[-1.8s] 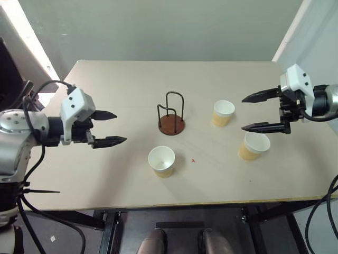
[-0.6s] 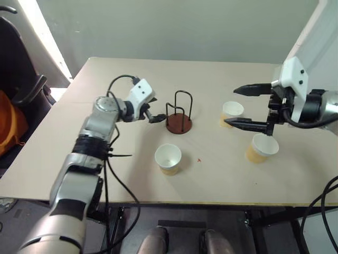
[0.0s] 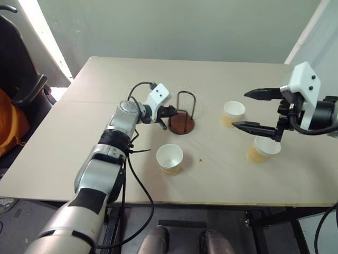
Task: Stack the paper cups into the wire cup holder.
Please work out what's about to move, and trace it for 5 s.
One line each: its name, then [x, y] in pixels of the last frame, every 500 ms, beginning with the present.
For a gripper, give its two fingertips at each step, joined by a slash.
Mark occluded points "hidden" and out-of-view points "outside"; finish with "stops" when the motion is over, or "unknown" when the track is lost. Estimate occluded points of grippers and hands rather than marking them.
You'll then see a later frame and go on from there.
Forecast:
wire cup holder with wooden base: [182, 115] [212, 125] [217, 147] [215, 159] [213, 161] [212, 161] [210, 160] [208, 158] [204, 159] stops
yellow and white paper cup: [264, 149] [269, 150] [270, 151] [270, 151] [270, 151] [269, 151] [267, 149] [262, 147] [241, 103] [224, 117] [209, 148]
left gripper: [176, 110]/[177, 113] [205, 115]/[205, 119] [213, 136]/[211, 139] [215, 143]/[211, 151] [213, 135]/[208, 150] [193, 118]/[188, 137] [171, 118]/[169, 141] [160, 115]/[160, 139] [155, 113]/[157, 137] [153, 110]/[156, 134] [151, 107]/[155, 130]
right gripper: [244, 95]/[231, 123] [250, 120]/[246, 150] [256, 128]/[253, 158] [258, 132]/[255, 162] [261, 133]/[258, 163] [266, 138]/[264, 165] [264, 145]/[263, 169] [261, 148]/[259, 157] [249, 108]/[245, 115] [233, 111]/[236, 124] [217, 127]/[230, 149]

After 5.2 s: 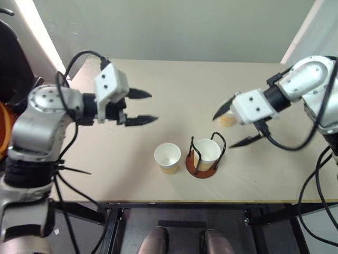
yellow and white paper cup: [230, 114] [229, 114] [229, 114] [230, 111] [225, 113] [212, 126] [208, 131] [201, 152] [203, 152] [205, 152] [206, 152]
yellow and white paper cup: [167, 158] [167, 158] [166, 159] [166, 159] [166, 159] [163, 159] [161, 159] [161, 159] [163, 159] [162, 159] [160, 159]
left gripper: [152, 96]/[158, 117] [156, 98]/[163, 119] [160, 100]/[168, 121] [160, 103]/[168, 123] [155, 109]/[160, 132] [152, 116]/[154, 140] [154, 119]/[154, 143] [154, 120]/[155, 144] [158, 126]/[152, 147] [165, 137]/[161, 150] [168, 144]/[165, 149]
right gripper: [212, 120]/[229, 147] [219, 117]/[229, 139] [226, 113]/[229, 131] [230, 114]/[230, 118] [231, 116]/[228, 122] [223, 129]/[220, 138] [218, 137]/[217, 143] [204, 138]/[223, 157] [202, 108]/[206, 140] [208, 108]/[210, 142] [213, 111]/[212, 145]

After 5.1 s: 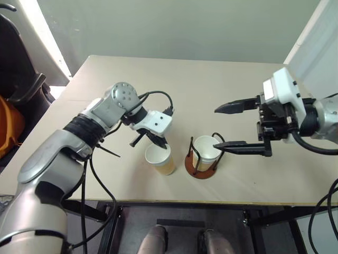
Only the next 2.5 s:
wire cup holder with wooden base: [203, 159] [206, 160] [209, 162] [211, 163] [208, 163] [203, 162]
yellow and white paper cup: [206, 156] [209, 157] [212, 159] [213, 160] [211, 160] [206, 159]
yellow and white paper cup: [206, 152] [210, 153] [213, 155] [213, 156] [212, 157] [207, 156]
yellow and white paper cup: [160, 159] [177, 151] [198, 145] [209, 144] [213, 148] [208, 153]
left gripper: [168, 145]/[166, 149] [187, 137]/[185, 141] [209, 129]/[206, 133] [221, 128]/[217, 134] [224, 127]/[214, 138] [200, 106]/[189, 129]
right gripper: [214, 111]/[213, 146] [238, 111]/[234, 147] [260, 114]/[254, 150] [274, 117]/[266, 153] [273, 118]/[265, 153] [258, 121]/[253, 152]

